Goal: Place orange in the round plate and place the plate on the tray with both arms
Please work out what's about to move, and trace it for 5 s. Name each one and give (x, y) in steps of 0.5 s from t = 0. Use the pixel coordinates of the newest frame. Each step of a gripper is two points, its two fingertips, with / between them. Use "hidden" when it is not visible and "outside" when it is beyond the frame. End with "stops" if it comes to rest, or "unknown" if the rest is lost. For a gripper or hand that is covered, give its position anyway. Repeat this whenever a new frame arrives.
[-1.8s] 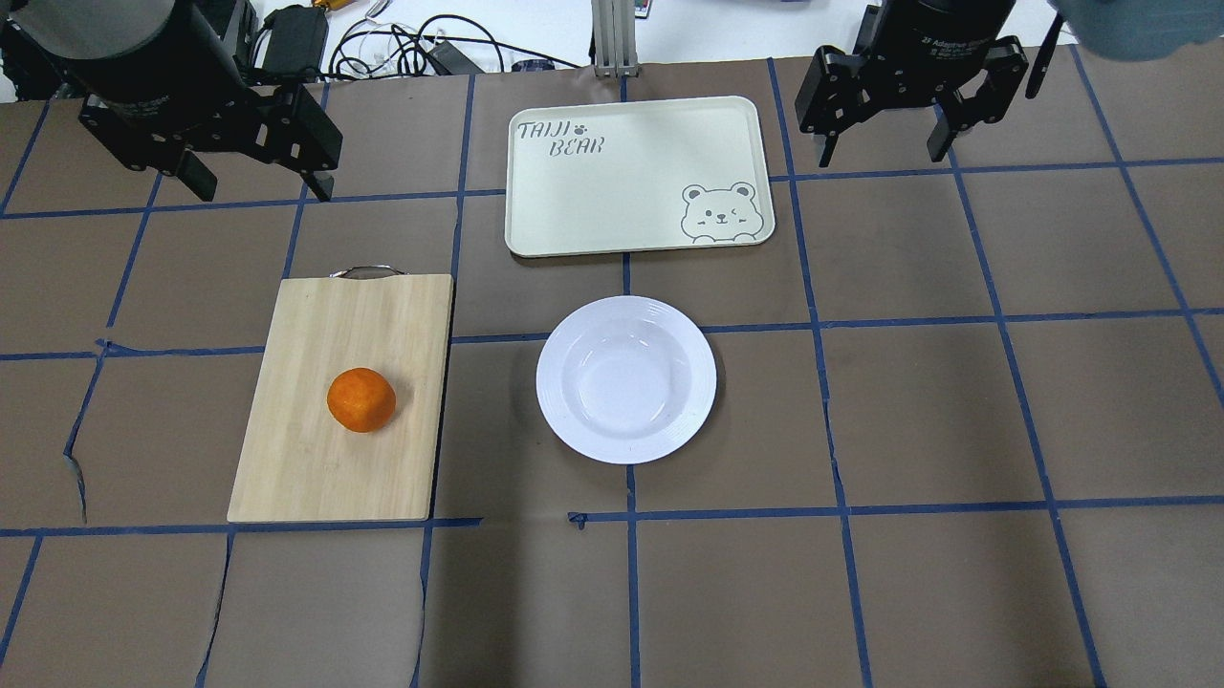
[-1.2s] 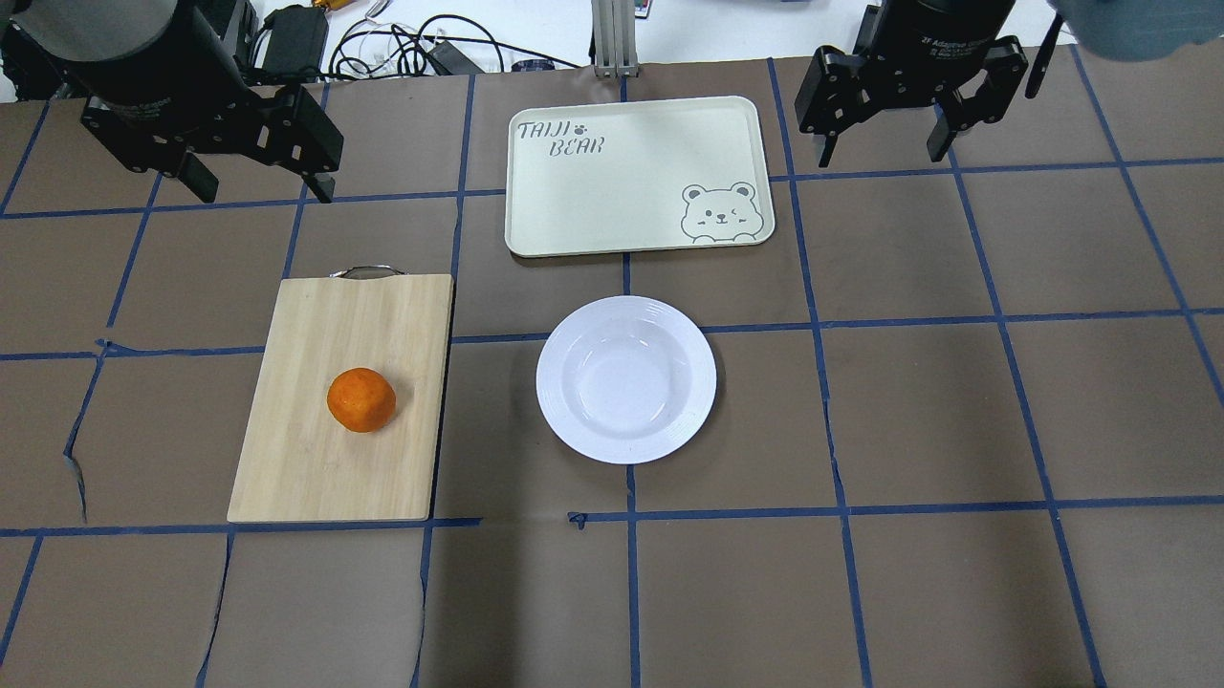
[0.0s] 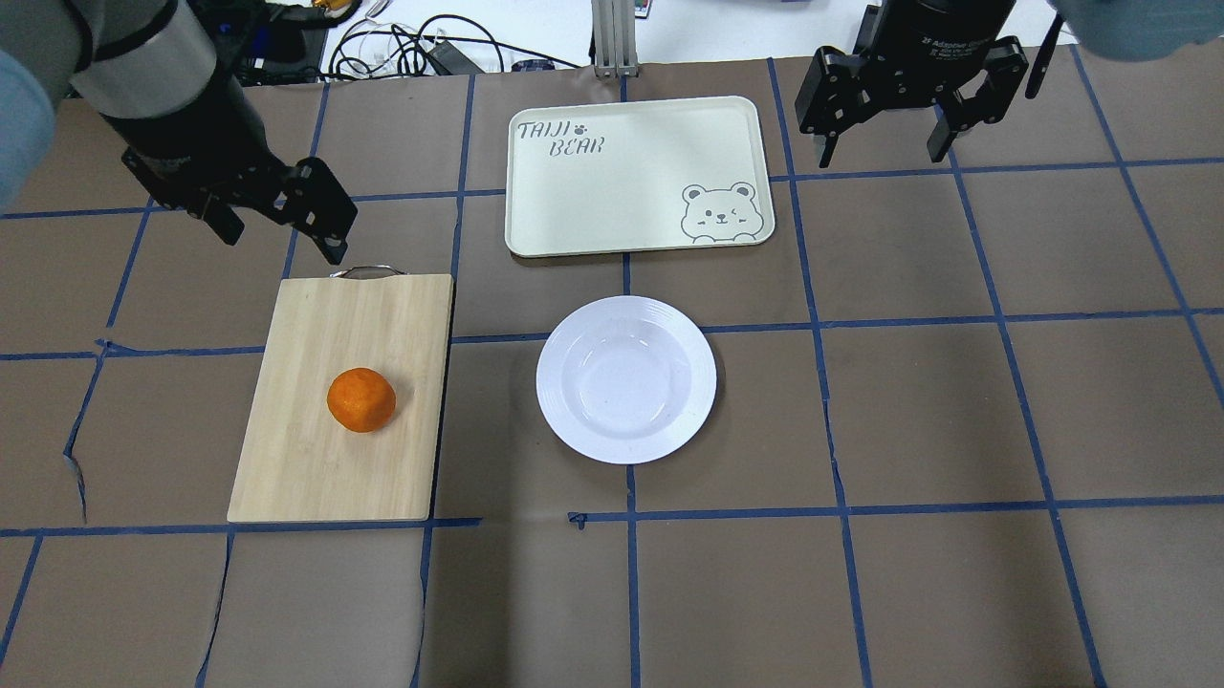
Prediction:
orange: (361, 399) (361, 399) (361, 399) (361, 399) (360, 388) (438, 386) (530, 386) (613, 387) (624, 383) (626, 359) (593, 373)
robot's left gripper: (257, 291)/(340, 320) (294, 355)/(350, 402) (324, 360)/(363, 408) (340, 371)/(375, 419) (345, 372)/(375, 410) (388, 337)/(434, 363) (509, 360)/(565, 363) (587, 390)/(642, 384) (596, 386)/(650, 381) (576, 346)/(649, 338) (553, 319)/(633, 311)

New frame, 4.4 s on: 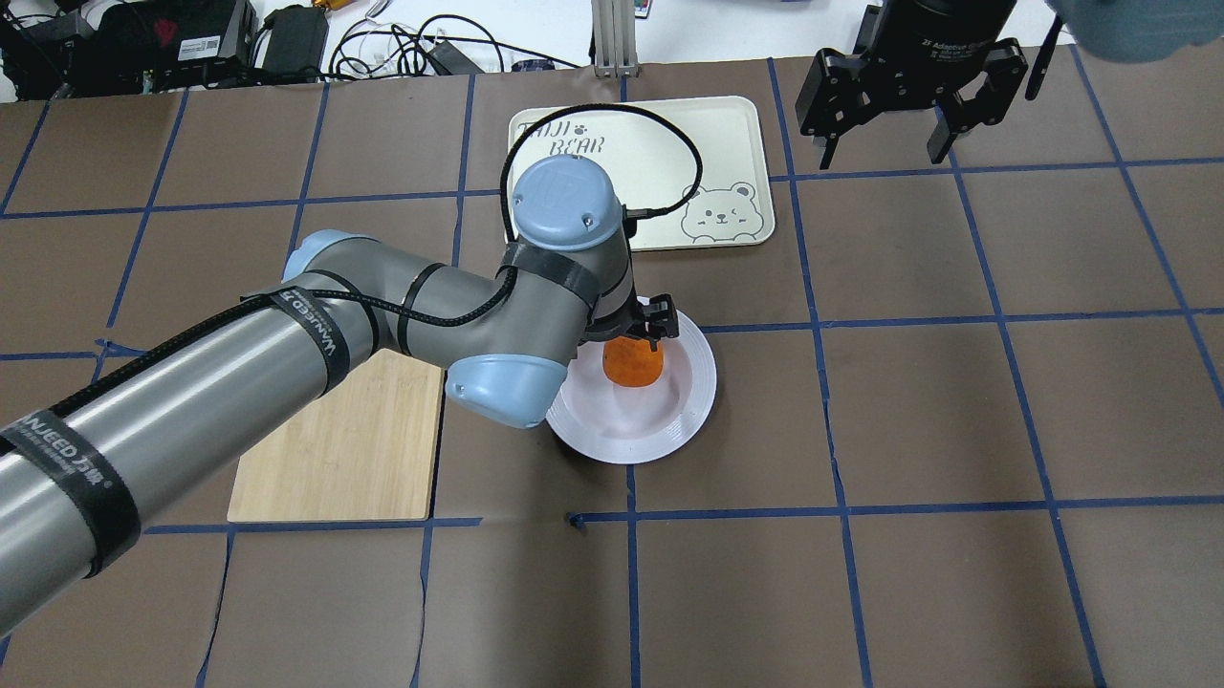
orange: (633, 357) (595, 370) (614, 393) (614, 389) (612, 389) (610, 392) (610, 394) (610, 394) (613, 390) (603, 359) (598, 298)
white round plate: (625, 378) (625, 378) (625, 378) (625, 378) (625, 378) (625, 378) (625, 378) (625, 378) (628, 375) (628, 349) (626, 305)
robot's left gripper: (579, 351)/(652, 343) (560, 323)/(638, 316) (525, 297)/(617, 290) (483, 296)/(591, 289) (412, 280)/(522, 280) (296, 239)/(401, 243) (254, 228)/(358, 228) stops
robot's right gripper: (825, 161)/(927, 157) (828, 163)/(930, 158) (822, 190)/(913, 195) (754, 277)/(825, 286) (674, 325)/(740, 333) (666, 349)/(729, 355) (658, 369)/(720, 376) (658, 375)/(713, 383) (675, 377)/(689, 379) (677, 343)/(683, 345) (673, 323)/(678, 325)

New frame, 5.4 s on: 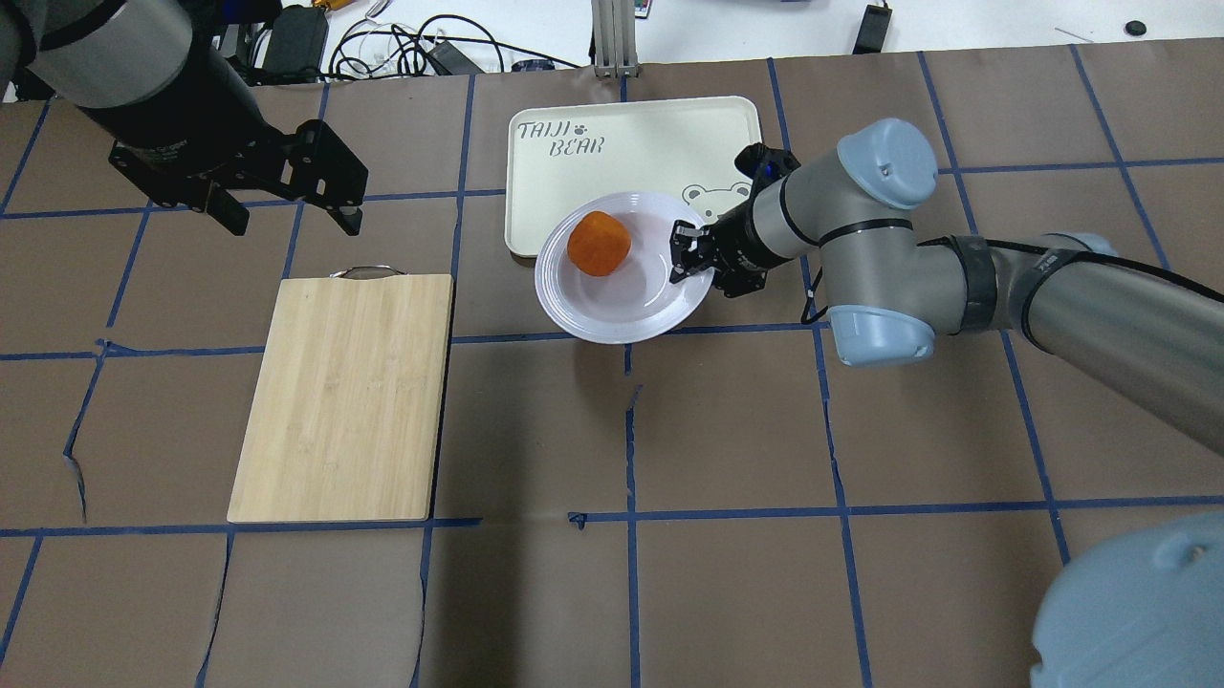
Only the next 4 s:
orange: (599, 243) (607, 213) (616, 183) (624, 173) (661, 160) (670, 158) stops
white round plate: (624, 268) (633, 223) (642, 178) (651, 162) stops
robot's right gripper: (675, 273)/(679, 276) (671, 166)/(675, 168) (684, 151)/(687, 153) (692, 172)/(701, 179) (741, 132)/(783, 158) (791, 99)/(861, 117) (848, 130)/(947, 129) (856, 159)/(960, 154) (850, 166)/(955, 156)

